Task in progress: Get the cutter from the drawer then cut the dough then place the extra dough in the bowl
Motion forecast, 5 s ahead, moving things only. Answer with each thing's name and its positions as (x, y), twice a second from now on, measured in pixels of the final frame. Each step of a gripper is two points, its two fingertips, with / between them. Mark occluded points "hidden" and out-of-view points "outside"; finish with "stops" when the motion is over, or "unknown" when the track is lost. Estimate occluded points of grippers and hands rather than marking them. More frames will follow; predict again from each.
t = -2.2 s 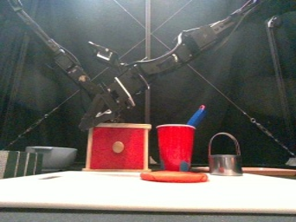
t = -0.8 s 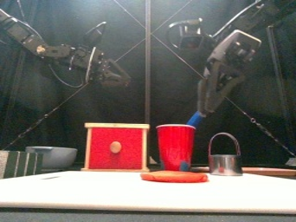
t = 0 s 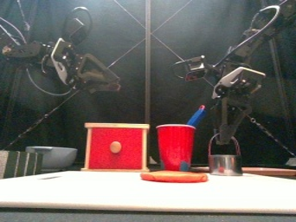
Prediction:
round metal cutter with handle: (225, 158) (200, 145) (179, 140) (173, 146) (173, 148) (173, 146) (173, 145) (173, 145) (173, 144) (173, 149) (173, 149)
left gripper: (120, 82)/(118, 89) (116, 90)/(114, 97) (114, 95)/(112, 102) (113, 97)/(111, 103) (112, 98)/(110, 104) (112, 99)/(110, 105) (112, 102)/(110, 108) (112, 105)/(110, 112) (111, 109)/(110, 115) (111, 109)/(110, 116) (118, 98)/(116, 106)
right gripper: (224, 144)/(218, 143) (199, 130)/(196, 129) (178, 124)/(175, 123) (171, 128)/(169, 127) (169, 128)/(165, 129) (167, 124)/(162, 128) (169, 124)/(164, 127) (172, 125)/(168, 127) (175, 126)/(172, 126) (174, 132)/(171, 131) (182, 123)/(171, 128)

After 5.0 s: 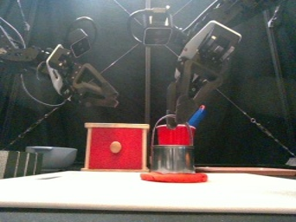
left gripper: (118, 98)/(116, 106) (142, 96)/(140, 105) (157, 105)/(154, 115) (163, 121)/(159, 128) (166, 129)/(161, 135) (166, 134)/(162, 138) (167, 138)/(162, 141) (167, 139)/(162, 142) (166, 141)/(161, 144) (164, 145)/(160, 147) (164, 148)/(160, 150)
right gripper: (182, 123)/(171, 128) (188, 109)/(183, 109) (183, 117)/(179, 114) (179, 129)/(174, 129) (180, 132)/(176, 133) (181, 135)/(177, 136) (181, 138)/(178, 138) (183, 141)/(180, 140) (183, 143)/(179, 142) (181, 146)/(177, 146) (180, 149)/(176, 149)

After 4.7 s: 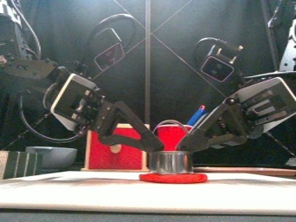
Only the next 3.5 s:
round metal cutter with handle: (171, 153) (171, 155) (165, 154) (161, 151) (162, 152) (162, 152) (167, 153) (167, 153)
flat orange dough: (173, 178) (173, 178) (167, 178) (165, 175) (165, 176) (166, 177) (170, 177) (170, 177)
left gripper: (164, 147)/(160, 149) (165, 148)/(161, 151) (163, 150)/(159, 151) (160, 144)/(156, 147) (139, 127)/(138, 130) (136, 141)/(134, 145) (141, 167)/(138, 169) (141, 174)/(136, 176)
right gripper: (180, 148)/(177, 148) (179, 150)/(176, 150) (173, 150)/(170, 150) (186, 156)/(182, 153) (180, 138)/(175, 137) (169, 117)/(166, 124) (165, 123)/(162, 131) (167, 127)/(164, 133)

